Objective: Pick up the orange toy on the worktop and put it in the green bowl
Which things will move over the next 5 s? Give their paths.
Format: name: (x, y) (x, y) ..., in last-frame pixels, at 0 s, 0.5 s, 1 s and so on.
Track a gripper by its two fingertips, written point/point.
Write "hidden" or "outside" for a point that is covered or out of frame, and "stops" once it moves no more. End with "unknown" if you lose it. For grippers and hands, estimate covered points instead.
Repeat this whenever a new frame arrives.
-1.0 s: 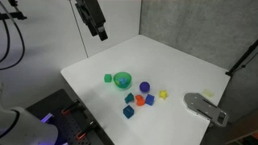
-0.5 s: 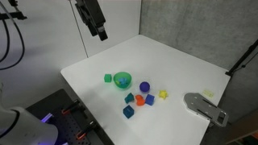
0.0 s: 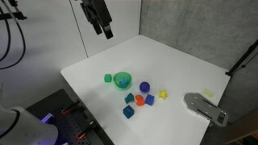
gripper: (109, 39)/(100, 35) (120, 42)/(111, 34) (127, 49)/(119, 38) (134, 63)/(126, 51) (139, 76)/(132, 65) (145, 87)/(138, 76) (146, 93)/(139, 83) (145, 98)/(139, 88) (143, 102)/(137, 92) (143, 103)/(137, 93) (143, 103)/(138, 95)

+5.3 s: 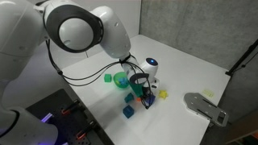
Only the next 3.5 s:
orange toy: (140, 97) (137, 79) (129, 70) (127, 75) (127, 77) stops
gripper: (142, 100)/(138, 94) (140, 82)/(136, 78) (130, 72)/(127, 68) (129, 72)/(121, 64) (129, 64)/(121, 57) (133, 55)/(123, 48) (133, 51)/(122, 44) (129, 44)/(118, 39)

